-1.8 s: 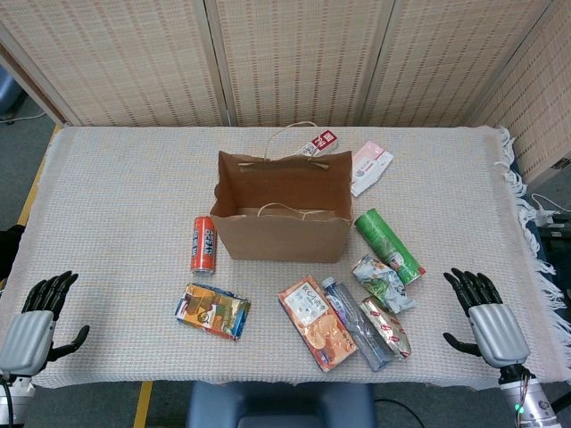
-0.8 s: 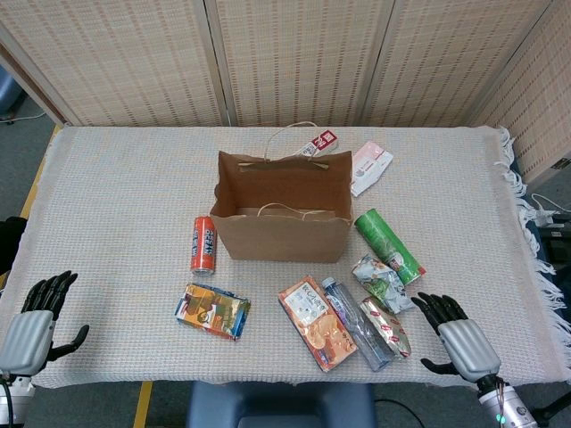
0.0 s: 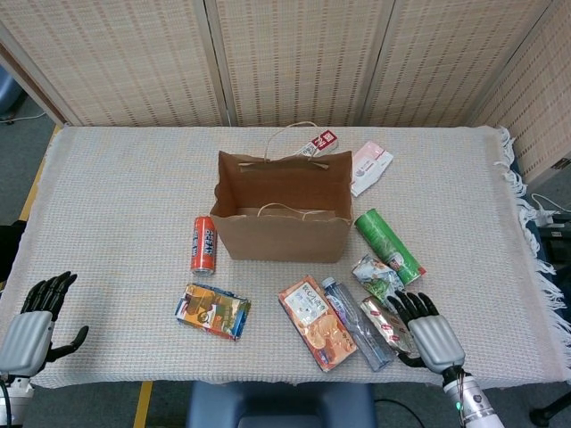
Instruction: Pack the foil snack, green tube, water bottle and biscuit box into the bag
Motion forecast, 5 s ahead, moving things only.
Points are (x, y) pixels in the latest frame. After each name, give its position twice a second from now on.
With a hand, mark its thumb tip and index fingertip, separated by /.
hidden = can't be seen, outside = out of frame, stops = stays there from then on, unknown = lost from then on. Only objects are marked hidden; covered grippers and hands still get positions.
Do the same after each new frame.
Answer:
gold foil snack with red logos: (387, 325) (385, 320) (382, 314) (378, 304) (374, 290) (355, 271) (313, 253) (309, 197) (315, 185) hidden hidden
green and silver snack pouch: (383, 284) (381, 283) (384, 281) (385, 280) (386, 279) (372, 262) (334, 238) (328, 198) (328, 187) (307, 206) (300, 211)
right robot hand: (400, 355)/(388, 297) (398, 343)/(387, 285) (394, 335)/(386, 294) (393, 319)/(389, 288) (393, 300)/(393, 276) (379, 279)/(377, 253) (346, 257)/(339, 224) (339, 201)/(346, 164) (338, 187)/(343, 154) (318, 195)/(323, 133) (378, 219)/(396, 151)

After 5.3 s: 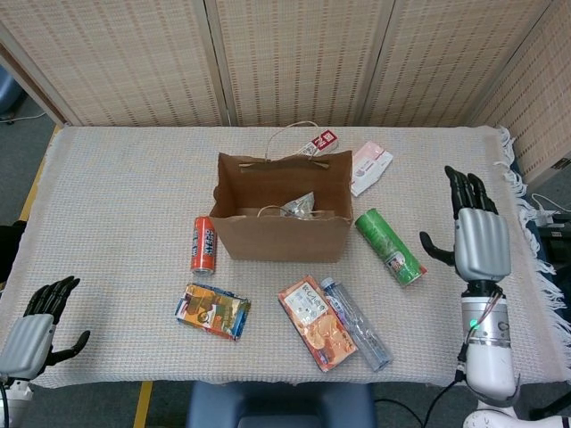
green tube with red lid: (390, 247) (390, 247) (390, 247) (390, 247) (390, 245) (402, 223) (429, 172) (345, 161) (298, 168) (282, 189) (290, 185)
right robot hand: (422, 233)/(447, 167) (450, 272)/(469, 216) (417, 279)/(435, 226) (401, 277)/(422, 227) (393, 272)/(415, 227) (404, 251)/(418, 219) (427, 206)/(447, 166) (359, 199)/(366, 148) (327, 206)/(312, 154) (314, 220)/(291, 176) (317, 214)/(299, 163)

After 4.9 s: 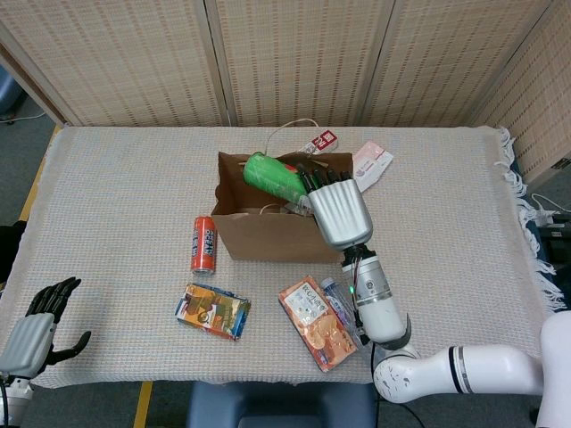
green tube with red lid: (290, 185) hidden (342, 208) stops
clear water bottle: (357, 325) (357, 325) (357, 325) (357, 325) (357, 325) (357, 325) (358, 326) (365, 325) (367, 324) (371, 324) (368, 318)
right robot hand: (316, 214)/(298, 165) (324, 218)/(307, 150) (354, 208)/(346, 135) (386, 276)/(361, 218) (385, 320)/(356, 300) (364, 344)/(336, 330) (366, 348)/(338, 333) (374, 348)/(348, 331) (368, 346)/(342, 336) (385, 344)/(360, 333) (377, 334)/(353, 333)

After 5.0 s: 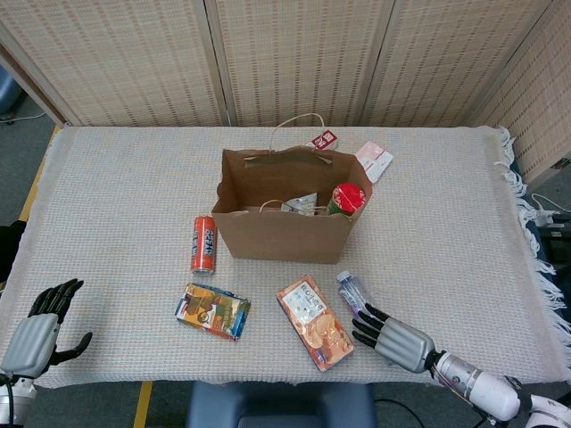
green tube with red lid: (342, 208) (342, 208) (342, 208) (341, 206) (335, 198) (339, 200) (340, 201) (338, 200) (335, 200) stops
clear water bottle: (368, 318) (366, 311) (364, 307) (370, 295) (362, 254) (351, 217) (322, 202) (316, 205) (302, 202) (261, 209) (260, 209)
right robot hand: (377, 334)/(353, 333) (376, 319)/(351, 327) (374, 310)/(347, 325) (386, 296)/(352, 317) (385, 259)/(345, 276) (375, 245)/(334, 229) (335, 251)/(313, 196) (327, 243)/(320, 185) (323, 229)/(332, 164) (333, 237)/(336, 170) (353, 308)/(310, 263)

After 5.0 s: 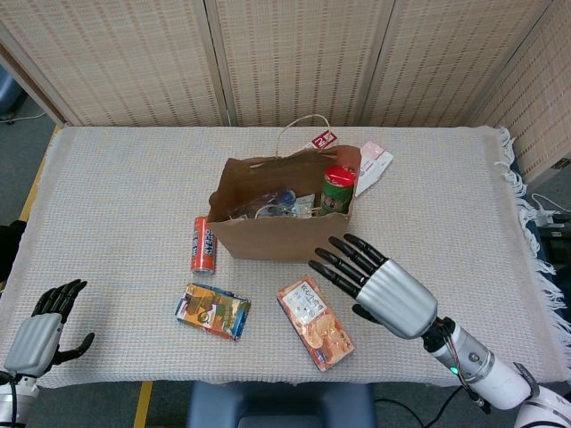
orange and blue biscuit box: (315, 323) (315, 323) (315, 323) (315, 323) (314, 323) (312, 323) (310, 322) (301, 316) (264, 294) (271, 226) (312, 193)
right robot hand: (353, 308)/(310, 263) (339, 332)/(308, 318) (320, 334)/(287, 327) (317, 334)/(285, 335) (321, 333)/(288, 341) (322, 330)/(286, 346) (324, 325)/(287, 344) (323, 313)/(283, 341) (301, 294)/(246, 321) (304, 232)/(246, 241) (315, 248)/(304, 182)

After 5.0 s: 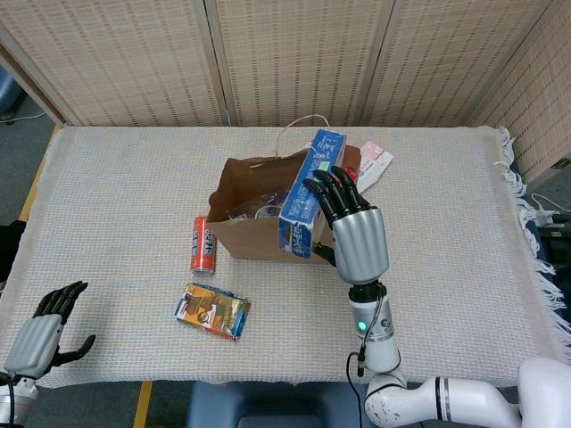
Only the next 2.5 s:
orange and blue biscuit box: (312, 193) (310, 196) (293, 208) (275, 213) stops
left robot hand: (95, 335)/(88, 284) (95, 336)/(89, 284) (95, 336)/(89, 284) (95, 335)/(88, 283) (92, 328)/(82, 277) (90, 325)/(79, 273)
right robot hand: (315, 248)/(304, 182) (307, 242)/(310, 177) (297, 245)/(310, 166) (309, 238)/(332, 170) (385, 293)/(385, 236) (430, 326)/(417, 276)

